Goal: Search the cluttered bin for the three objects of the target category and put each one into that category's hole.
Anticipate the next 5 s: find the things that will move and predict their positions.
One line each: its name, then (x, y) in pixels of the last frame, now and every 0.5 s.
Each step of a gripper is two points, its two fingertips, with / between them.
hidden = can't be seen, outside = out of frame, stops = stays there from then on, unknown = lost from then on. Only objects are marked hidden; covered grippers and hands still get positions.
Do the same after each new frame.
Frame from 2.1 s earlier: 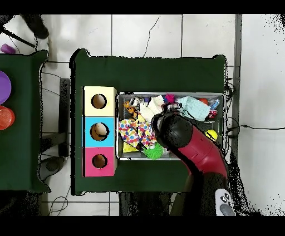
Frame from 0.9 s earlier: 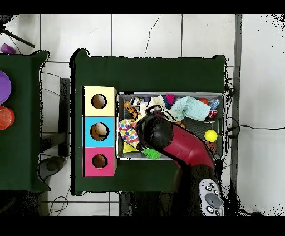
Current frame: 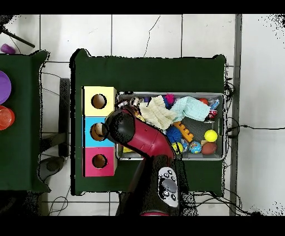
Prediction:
gripper: (129, 103)/(133, 111) (135, 100)/(139, 108) (142, 101)/(146, 110) (141, 107)/(144, 115) (140, 111)/(144, 119) (139, 114)/(144, 121) (141, 114)/(146, 121) (146, 114)/(152, 121) (143, 114)/(149, 121) (140, 113)/(146, 119) (138, 114)/(142, 118)

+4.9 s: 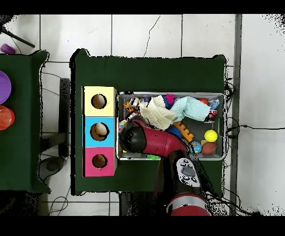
gripper: (138, 113)/(143, 118) (138, 116)/(138, 116) (138, 115)/(138, 115) (138, 118)/(138, 118) (142, 118)/(142, 118) (140, 117)/(140, 117) (131, 119)/(131, 119) (131, 121)/(131, 121) (134, 120)/(134, 120) (132, 116)/(139, 122) (133, 116)/(139, 122)

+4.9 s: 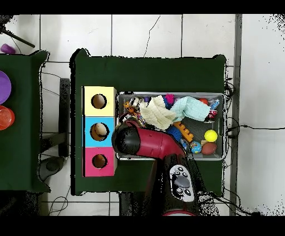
yellow plush duck: (134, 122) (134, 122) (135, 120) (135, 119) (134, 118) (133, 117) (130, 114) (132, 111) (144, 107) (165, 107) (164, 104)
polka-dot cloth: (136, 130) (136, 130) (136, 130) (136, 130) (136, 130) (135, 128) (134, 126) (134, 125) (134, 125) (135, 125) (136, 124)
gripper: (133, 116)/(139, 122) (133, 118)/(139, 124) (133, 119)/(139, 125) (135, 120)/(137, 122) (136, 121)/(136, 121) (135, 119)/(135, 119) (131, 116)/(131, 117) (129, 114)/(129, 114) (145, 111)/(145, 111) (168, 111)/(168, 111) (165, 107)/(166, 107)

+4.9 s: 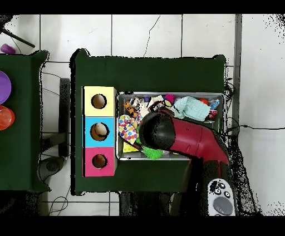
yellow plush duck: (166, 105) (149, 94) (142, 93) (137, 92) (131, 95) (138, 98) (163, 104) hidden (160, 118) (150, 111) (141, 110)
polka-dot cloth: (136, 124) (140, 118) (141, 117) (139, 117) (135, 119) (134, 122) (133, 127) stops
gripper: (167, 108)/(167, 108) (148, 94)/(148, 94) (144, 94)/(145, 94) (138, 93)/(138, 93) (130, 95)/(130, 95) (141, 100)/(141, 100) (171, 110)/(171, 110) (174, 123)/(175, 123) (160, 120)/(161, 120) (151, 113)/(151, 113) (145, 113)/(145, 113)

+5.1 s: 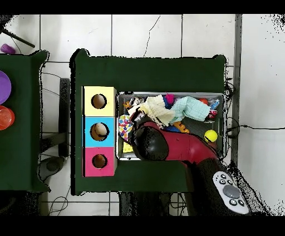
yellow plush duck: (139, 110) (132, 111) (126, 113) stops
polka-dot cloth: (134, 127) (136, 127) (140, 126) (141, 125) stops
gripper: (144, 114)/(144, 114) (139, 115)/(145, 120) (138, 116)/(145, 121) (133, 118)/(140, 123) (113, 117)/(120, 123) (116, 116)/(120, 124) (120, 114)/(123, 122) (132, 115)/(133, 123) (131, 115)/(133, 123) (127, 114)/(128, 122) (118, 117)/(119, 126)

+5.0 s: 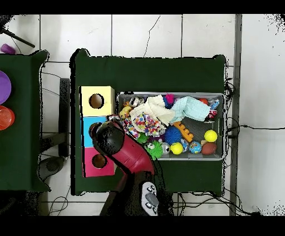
yellow plush duck: (126, 113) (126, 113) (126, 113) (126, 113) hidden hidden hidden hidden hidden (126, 118) (126, 118)
gripper: (118, 117)/(119, 126) (139, 108)/(139, 116) (140, 109)/(140, 117) (131, 108)/(131, 116) (126, 107)/(126, 116) (130, 107)/(130, 116) (131, 109)/(131, 117) (130, 113)/(130, 113) (130, 113)/(130, 113) (123, 121)/(123, 121) (124, 118)/(124, 118)

